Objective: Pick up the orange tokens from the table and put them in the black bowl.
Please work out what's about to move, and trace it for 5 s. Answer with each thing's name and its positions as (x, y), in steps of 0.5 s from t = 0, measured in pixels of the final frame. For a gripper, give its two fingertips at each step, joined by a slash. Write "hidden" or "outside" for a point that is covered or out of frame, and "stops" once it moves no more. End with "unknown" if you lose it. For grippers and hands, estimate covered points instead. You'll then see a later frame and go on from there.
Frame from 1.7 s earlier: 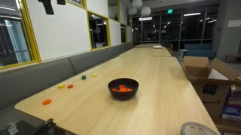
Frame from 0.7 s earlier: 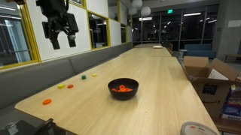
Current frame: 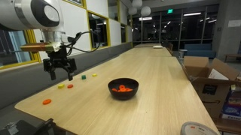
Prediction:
orange ring token: (47, 102) (47, 102) (47, 102) (47, 102) (47, 102) (49, 102) (52, 101) (66, 92) (95, 73) (113, 71) (117, 79)
gripper: (71, 80)/(55, 80) (65, 92)/(49, 92) (62, 97)/(47, 96) (59, 99)/(43, 100) (57, 99)/(42, 101) (60, 100)/(45, 101) (57, 100)/(50, 101) (69, 93)/(63, 93) (98, 72)/(93, 72) (117, 71)/(112, 70) (121, 74)/(115, 73)

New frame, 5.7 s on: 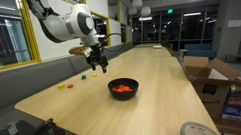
red-orange round token: (70, 86) (70, 86) (70, 86) (70, 86) (70, 86) (70, 86) (70, 86) (71, 86) (72, 86) (80, 84) (98, 78)
gripper: (105, 72)/(95, 70) (85, 77)/(74, 76) (81, 84)/(69, 83) (78, 87)/(66, 86) (75, 87)/(62, 86) (76, 87)/(64, 88) (77, 87)/(65, 87) (77, 86)/(65, 87) (75, 86)/(69, 87) (82, 85)/(77, 85) (101, 78)/(96, 78)

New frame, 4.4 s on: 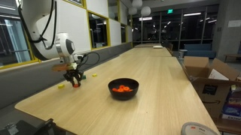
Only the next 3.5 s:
red-orange round token: (76, 85) (94, 79) (109, 73) (118, 76) (121, 87) stops
gripper: (79, 85)/(74, 86) (97, 79)/(92, 80) (112, 74)/(108, 74) (122, 77)/(117, 76) (124, 81)/(115, 78) (107, 80)/(95, 77) (85, 68)/(71, 66) (67, 44)/(53, 45)

